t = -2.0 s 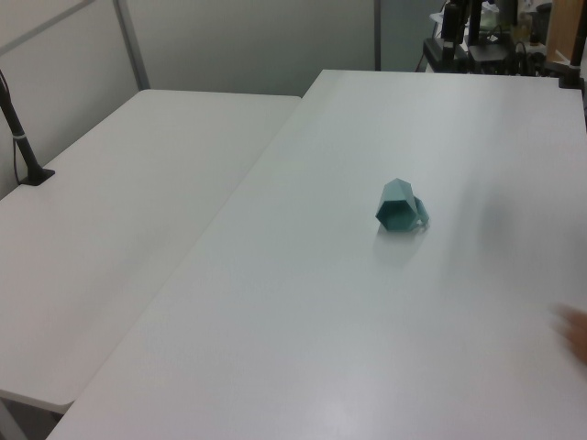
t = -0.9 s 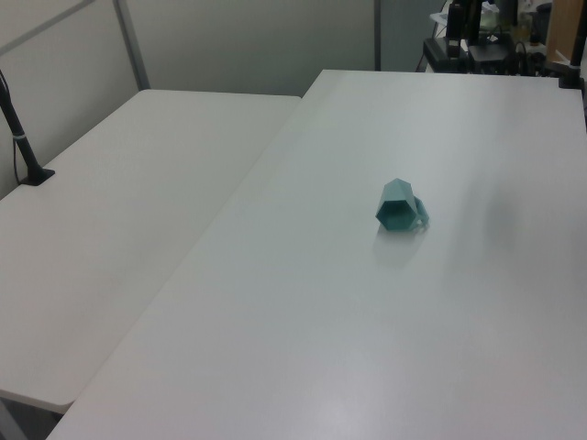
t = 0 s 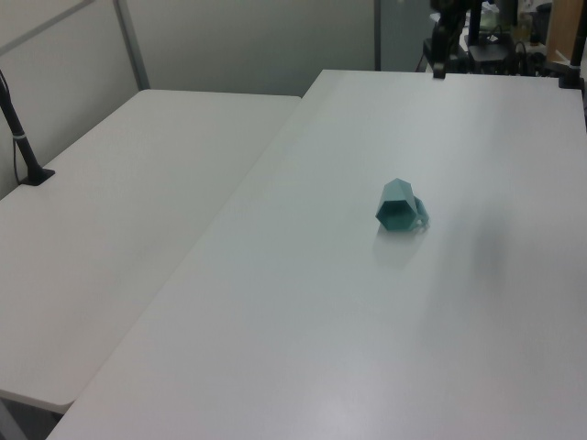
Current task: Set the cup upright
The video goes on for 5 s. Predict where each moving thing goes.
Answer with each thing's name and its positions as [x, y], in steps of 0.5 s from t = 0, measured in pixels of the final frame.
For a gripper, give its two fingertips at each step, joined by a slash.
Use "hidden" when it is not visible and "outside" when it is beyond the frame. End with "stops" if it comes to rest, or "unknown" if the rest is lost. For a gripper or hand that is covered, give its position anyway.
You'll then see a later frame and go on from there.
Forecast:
teal hexagonal cup: [399, 205] [399, 205] [399, 205] [399, 205] [399, 205] [399, 205] [399, 205] [393, 206] [393, 204] [390, 186] [402, 178]
gripper: [451, 53]/[439, 75] [419, 131]/[413, 166] [407, 158]/[404, 197] [403, 166]/[395, 206] [404, 178]/[396, 219] [400, 178]/[393, 218] [399, 186]/[394, 214] [395, 188]/[394, 196] [396, 187]/[395, 193] [390, 172]/[389, 173] [405, 158]/[405, 160]

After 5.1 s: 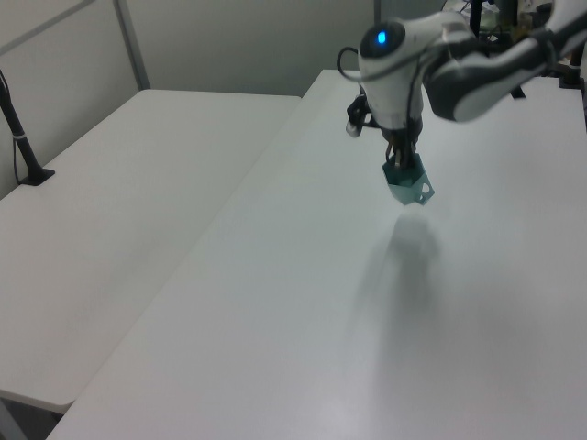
teal hexagonal cup: [406, 178] [408, 167] [412, 153] [406, 172] [409, 182] [410, 187] stops
gripper: [409, 161]/[409, 162] [406, 143]/[406, 145] [418, 138]/[417, 139] [413, 162]/[412, 163] [416, 168]/[415, 169] [418, 173]/[417, 174] [423, 170]/[413, 179] [426, 158]/[407, 175] [414, 119]/[394, 134] [447, 53]/[432, 68] [463, 37]/[456, 52]

